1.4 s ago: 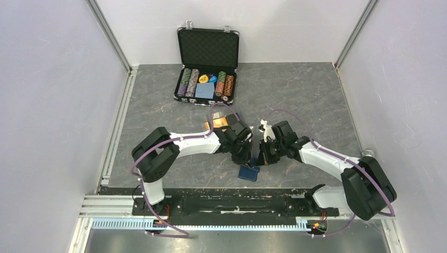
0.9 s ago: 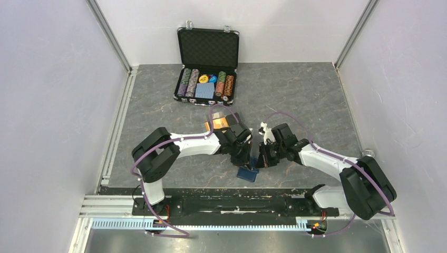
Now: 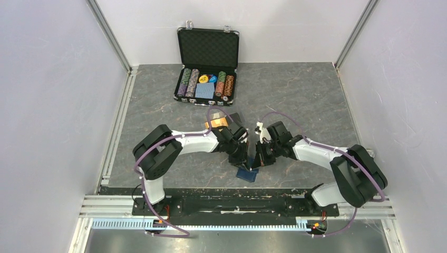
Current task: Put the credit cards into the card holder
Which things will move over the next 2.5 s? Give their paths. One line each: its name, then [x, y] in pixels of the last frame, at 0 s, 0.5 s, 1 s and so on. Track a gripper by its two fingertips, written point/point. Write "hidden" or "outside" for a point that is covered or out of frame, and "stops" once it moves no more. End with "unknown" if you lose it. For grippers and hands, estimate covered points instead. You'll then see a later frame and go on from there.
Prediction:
robot's left gripper: [249, 170]/[249, 170] [248, 169]/[250, 169] [233, 137]/[246, 134] [189, 122]/[200, 112] [158, 132]/[176, 126] [158, 128]/[177, 127]
robot's right gripper: [253, 168]/[253, 168] [253, 167]/[253, 167] [248, 137]/[263, 134] [267, 126]/[285, 127] [290, 141]/[310, 142] [295, 133]/[315, 133]

